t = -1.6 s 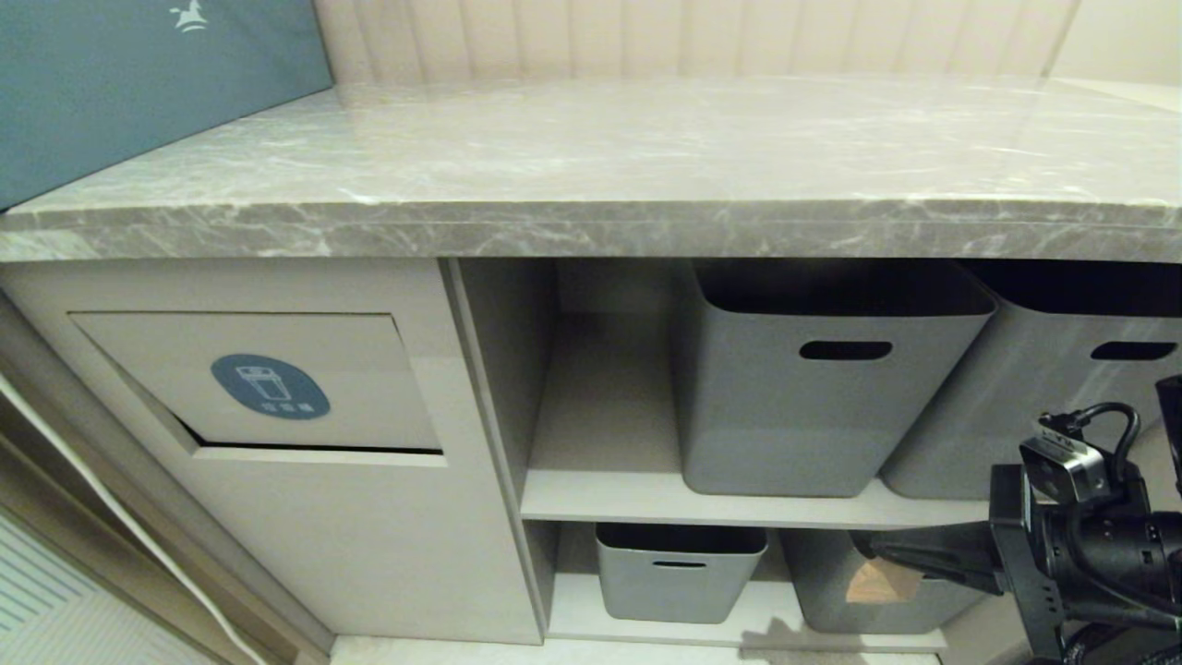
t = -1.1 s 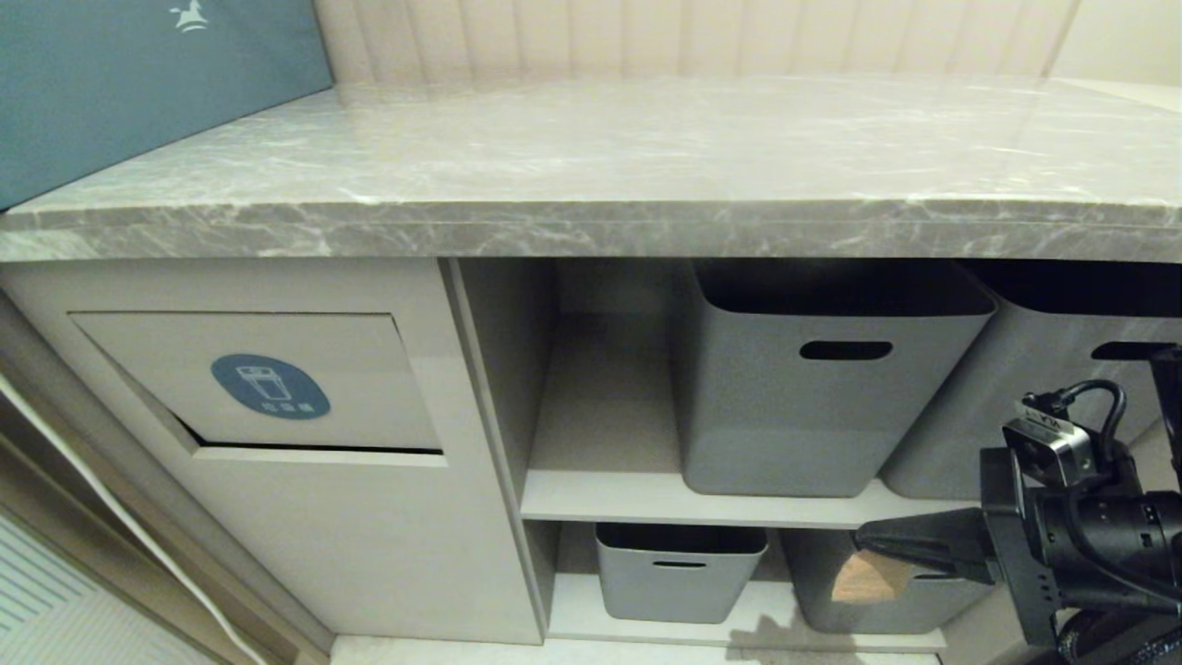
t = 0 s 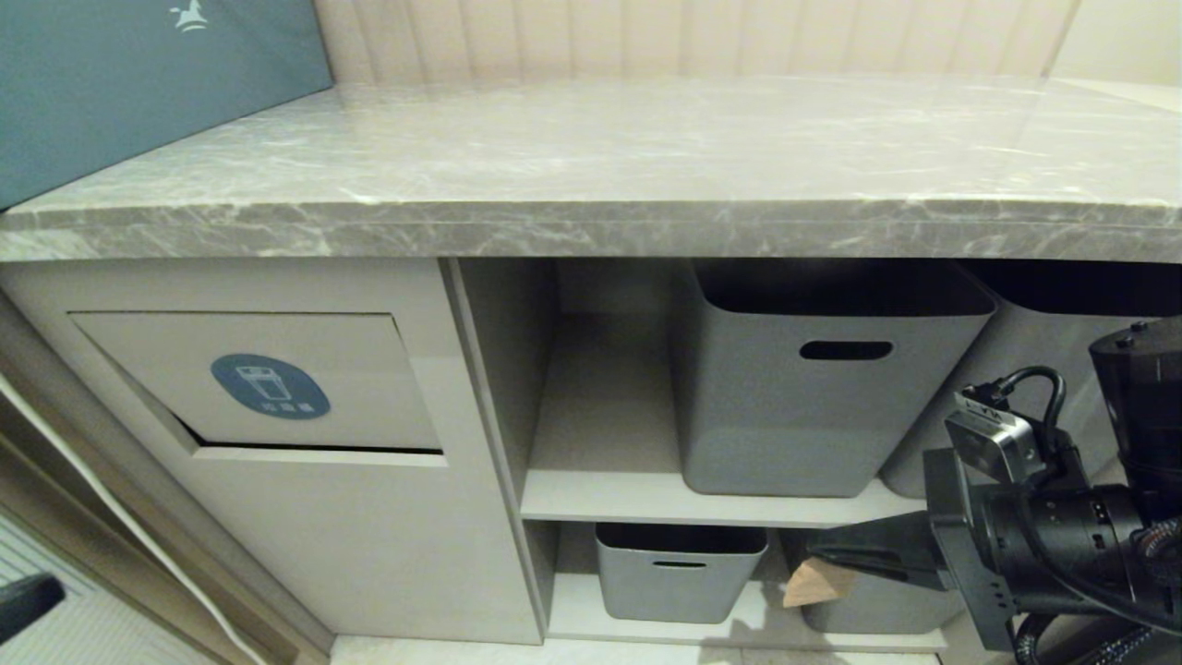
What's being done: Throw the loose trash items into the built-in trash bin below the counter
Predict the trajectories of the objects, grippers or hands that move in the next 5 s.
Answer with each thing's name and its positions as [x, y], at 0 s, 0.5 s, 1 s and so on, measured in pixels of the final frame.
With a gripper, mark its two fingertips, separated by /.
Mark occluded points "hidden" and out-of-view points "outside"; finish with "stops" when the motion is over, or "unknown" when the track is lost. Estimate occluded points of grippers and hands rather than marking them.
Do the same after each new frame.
crumpled brown paper: [818, 576] [811, 564] [804, 552] [795, 545] [787, 546] [779, 543] [772, 535] [764, 527] stops
robot's left gripper: [72, 548]/[73, 549] [344, 497]/[345, 497] [510, 504]/[511, 503] [604, 506]/[607, 507] [653, 539]/[679, 560] [666, 511]/[728, 573] [684, 519]/[764, 605] [709, 497]/[798, 585] [722, 492]/[810, 577] [730, 483]/[818, 564] [737, 486]/[811, 553]
robot's right gripper: [804, 509]/[806, 512] [795, 497]/[797, 500] [780, 476]/[782, 479] [767, 472]/[769, 475] [765, 473]/[767, 477] [757, 472]/[759, 476] [748, 465]/[750, 468] [738, 458]/[739, 462] stops

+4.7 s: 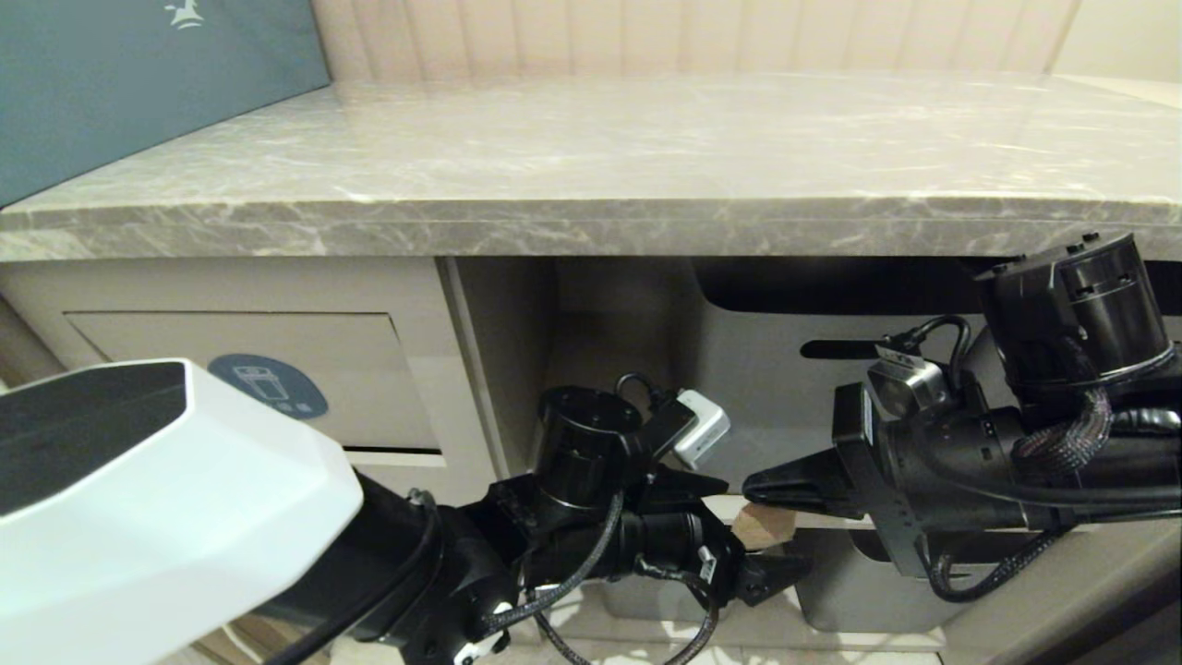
crumpled brown paper: [763, 521] [756, 520] [750, 520] [732, 538] [680, 596] [585, 644] [476, 661] [397, 661] [347, 652] hidden [255, 654]
robot's left gripper: [731, 482]/[820, 562] [750, 495]/[798, 539] [777, 516]/[780, 518] [757, 550]/[759, 552] [713, 606]/[715, 608] [619, 663]/outside outside outside [407, 660]/[409, 663] outside outside
robot's right gripper: [739, 455]/[741, 459] [736, 457]/[738, 461] [732, 461]/[737, 470] [731, 433]/[768, 503] [823, 503]/[852, 567] [989, 607]/[991, 610] outside outside outside outside outside

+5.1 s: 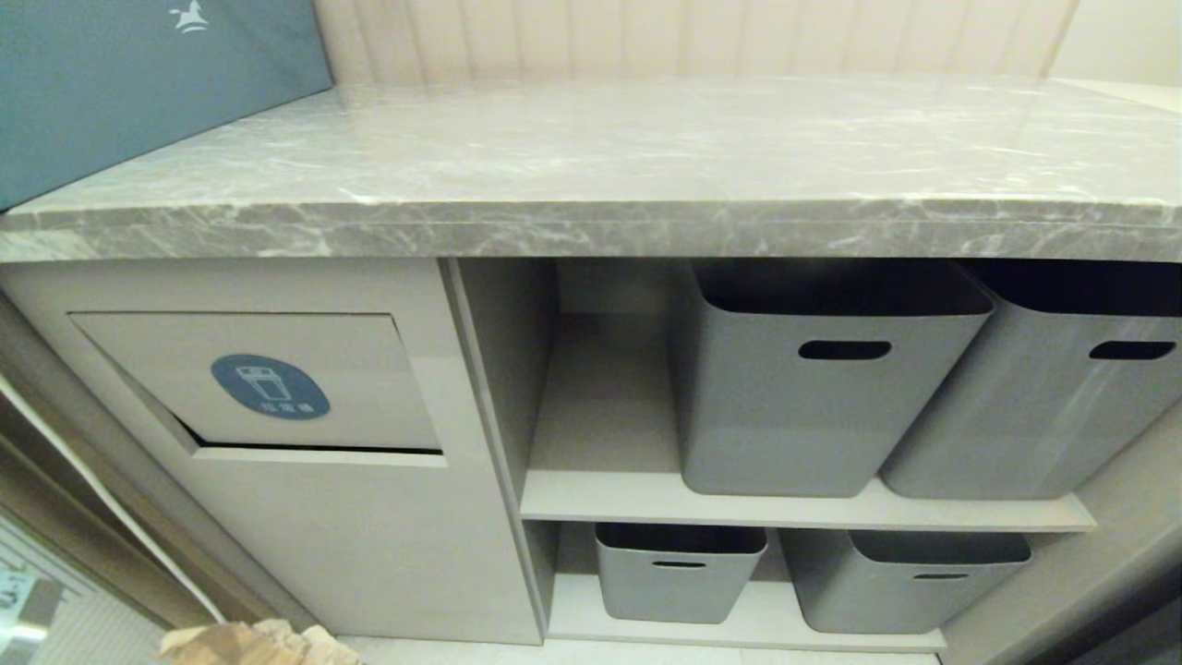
crumpled brown paper: [255, 654] [223, 651] [192, 648] [164, 639] [129, 559] [153, 475] [210, 435] [258, 400] [293, 403] [321, 425] hidden
trash bin flap with blue label: [264, 382] [264, 382] [264, 382] [264, 382] [264, 382] [264, 382] [266, 376] [269, 363] [270, 357] [271, 356] [265, 379]
robot's left gripper: [339, 659]/[340, 662] [274, 613]/[276, 614] [253, 650]/[256, 651] outside [173, 563]/[176, 562] [201, 469]/[204, 468] [265, 435]/[266, 434] [300, 406]/[301, 405] [309, 391]/[310, 390] [292, 397]/[323, 381] [265, 442]/[312, 414]

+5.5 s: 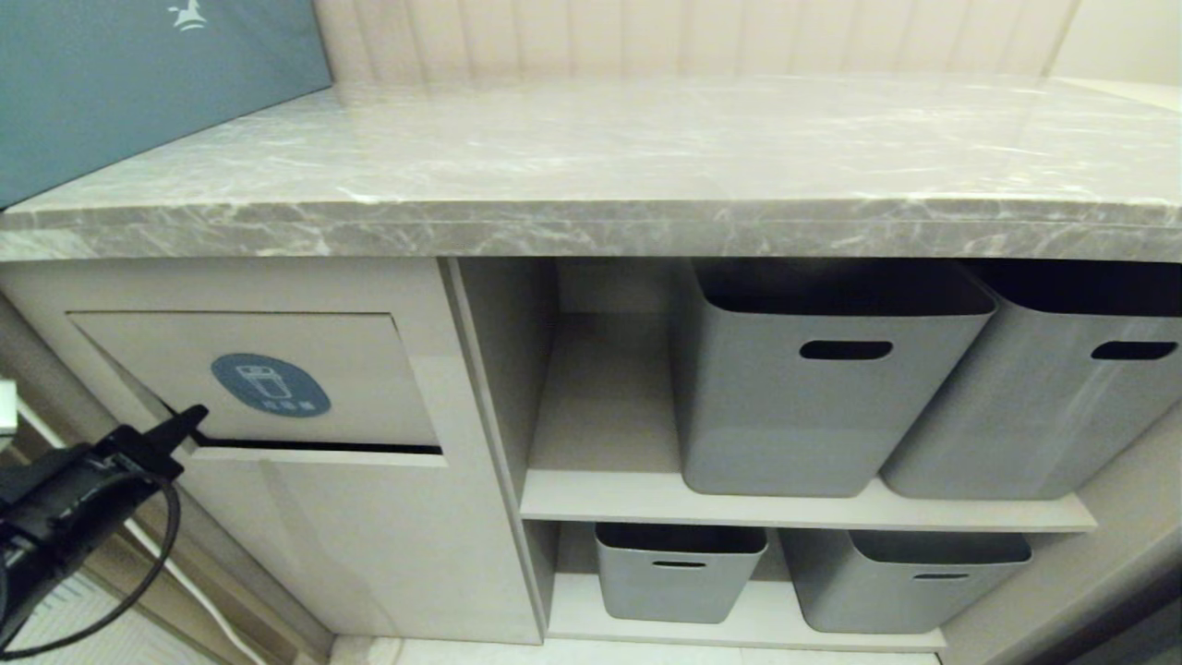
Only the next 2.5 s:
robot's left gripper: [200, 412]/[205, 409] [91, 366]/[93, 365] [76, 524]/[79, 524] outside outside outside

